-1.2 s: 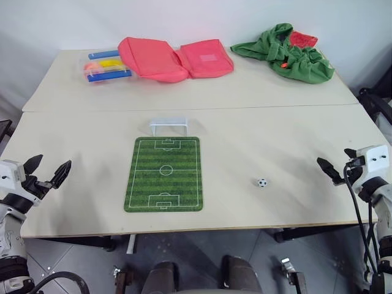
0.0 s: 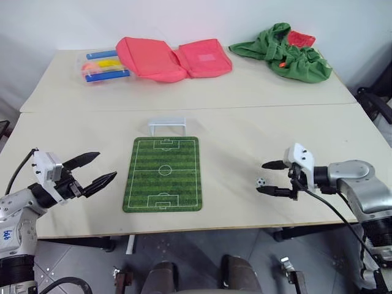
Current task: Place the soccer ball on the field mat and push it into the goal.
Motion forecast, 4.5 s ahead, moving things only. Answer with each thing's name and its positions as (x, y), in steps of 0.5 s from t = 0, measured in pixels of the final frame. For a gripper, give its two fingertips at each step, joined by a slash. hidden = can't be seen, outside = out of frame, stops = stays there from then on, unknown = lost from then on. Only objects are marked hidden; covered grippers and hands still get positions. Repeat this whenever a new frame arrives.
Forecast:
small black-and-white soccer ball: (262, 183) (258, 180) (225, 173) (156, 191) (154, 200) (155, 202) hidden hidden hidden (155, 126)
left gripper: (100, 153)/(117, 172) (95, 157)/(113, 177) (99, 167)/(112, 190) (104, 184)/(112, 213) (91, 187)/(103, 215) (91, 182)/(103, 209) (92, 179)/(104, 207) (91, 174)/(105, 200) (91, 168)/(105, 193) (85, 160)/(102, 181)
right gripper: (262, 166)/(256, 189) (254, 169)/(252, 186) (219, 168)/(220, 179) (151, 185)/(153, 197) (149, 195)/(151, 207) (148, 192)/(151, 209) (143, 205)/(145, 217) (151, 178)/(152, 185) (162, 140)/(162, 145) (180, 125)/(179, 128)

